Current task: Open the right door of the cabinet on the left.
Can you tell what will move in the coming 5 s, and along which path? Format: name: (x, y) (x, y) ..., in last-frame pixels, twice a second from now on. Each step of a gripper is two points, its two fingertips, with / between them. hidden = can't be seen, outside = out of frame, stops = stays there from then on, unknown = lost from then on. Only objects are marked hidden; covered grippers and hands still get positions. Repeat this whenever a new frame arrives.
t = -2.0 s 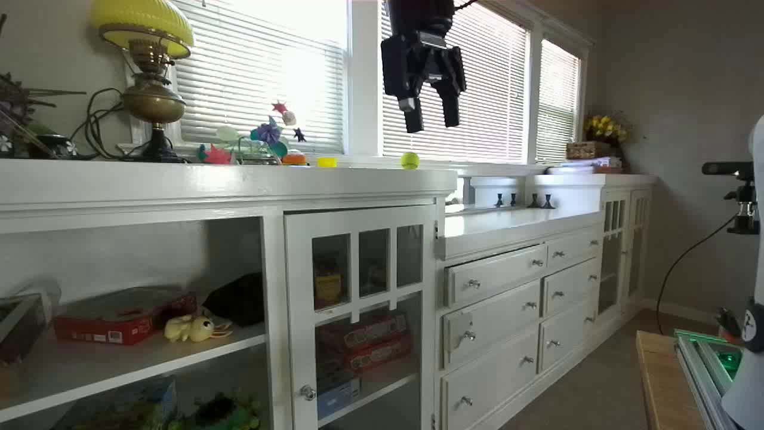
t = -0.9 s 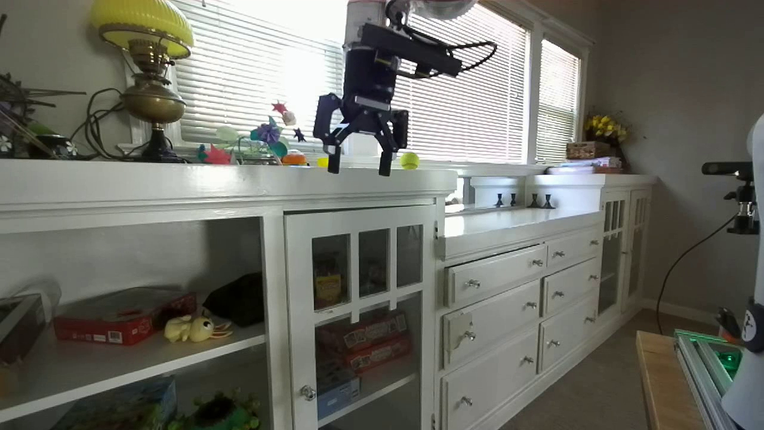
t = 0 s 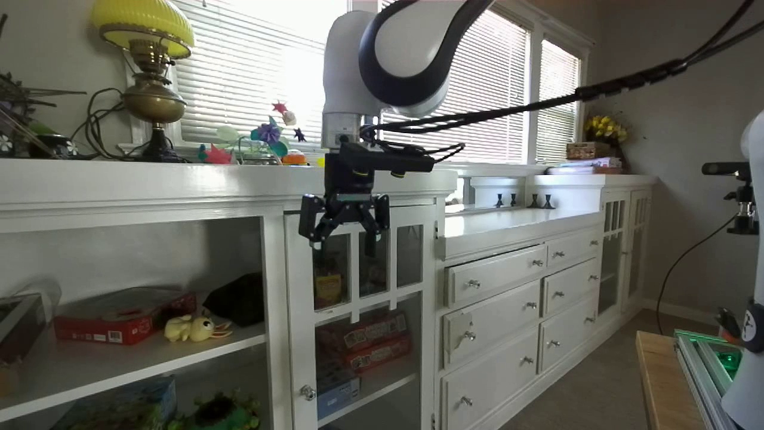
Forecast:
gripper: (367, 255)/(322, 263) (366, 254)/(321, 262) (354, 280)/(317, 289) (357, 305)/(328, 319) (348, 312)/(319, 326) (357, 334)/(329, 351) (345, 355)/(316, 373) (331, 364)/(300, 380) (327, 377)/(297, 394) (324, 388)/(298, 403) (318, 393)/(303, 402)

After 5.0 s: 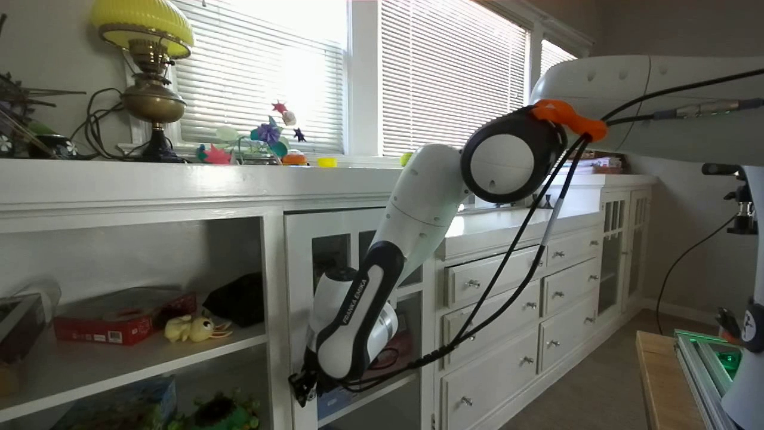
white glass-paned cabinet door: (362, 330) (362, 330) (362, 330) (362, 330) (363, 330) (368, 331) (378, 333) (390, 335) (403, 336) (418, 337) (439, 337)
gripper: (318, 393)/(303, 402) (314, 391)/(303, 397) (313, 391)/(303, 397) (313, 392)/(303, 398) (316, 395)/(306, 402) (327, 405)/(318, 413) (349, 419)/(341, 428) outside outside outside outside

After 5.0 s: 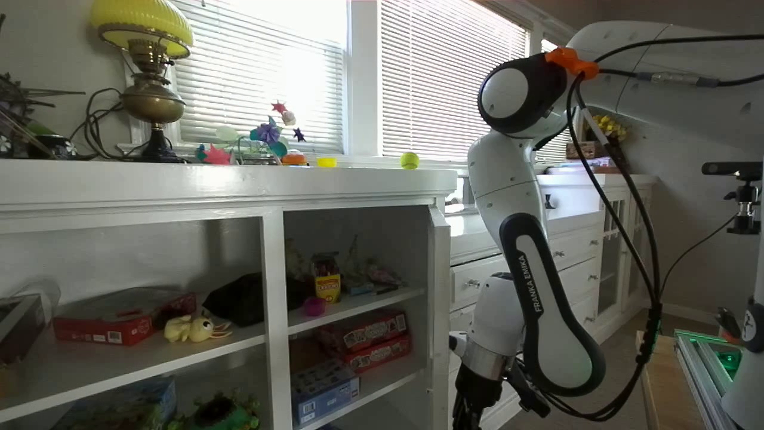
white glass-paned cabinet door: (439, 337) (432, 337) (424, 337) (416, 337) (410, 336) (403, 336) (396, 335) (390, 335) stops
gripper: outside outside outside outside outside (349, 409)/outside (311, 394)/outside (275, 348)/(290, 391) (270, 285)/(276, 322) (296, 252)/(287, 286) (321, 251)/(303, 286)

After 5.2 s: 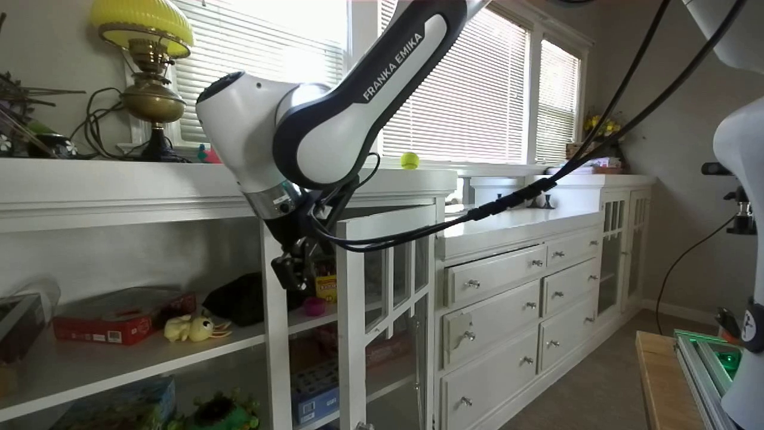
white glass-paned cabinet door: (387, 334) (391, 336) (408, 337) (437, 337) (438, 337) (441, 337) (454, 337) (474, 337) (495, 337) (512, 335) (521, 334)
gripper: (329, 254)/(309, 289) (346, 268)/(324, 303) (379, 287)/(355, 325) (438, 320)/(410, 365) (438, 327)/(411, 374) (421, 300)/(400, 343) (446, 292)/(432, 332) (480, 295)/(470, 336) (520, 286)/(515, 329) (551, 274)/(553, 317) (574, 258)/(579, 300)

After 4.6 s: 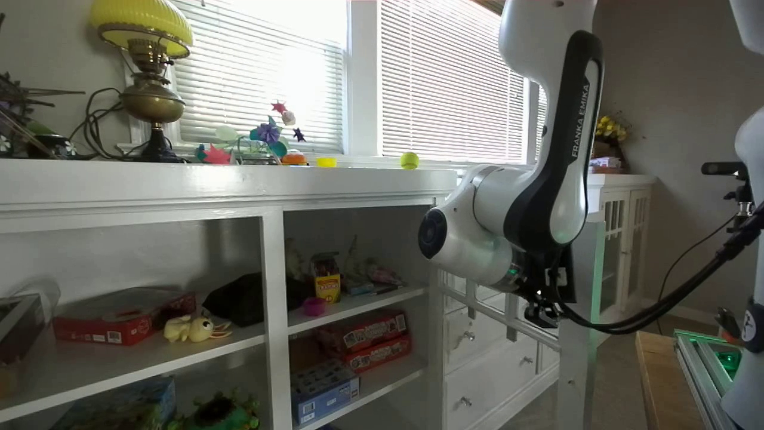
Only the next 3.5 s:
white glass-paned cabinet door: (516, 334) (522, 333) (529, 332) stops
gripper: (557, 271)/(559, 314) (577, 255)/(584, 297) (587, 248)/(596, 288) (596, 247)/(604, 286) (547, 247)/(545, 284) (496, 252)/(481, 287) (450, 239)/(424, 267) (445, 232)/(415, 256)

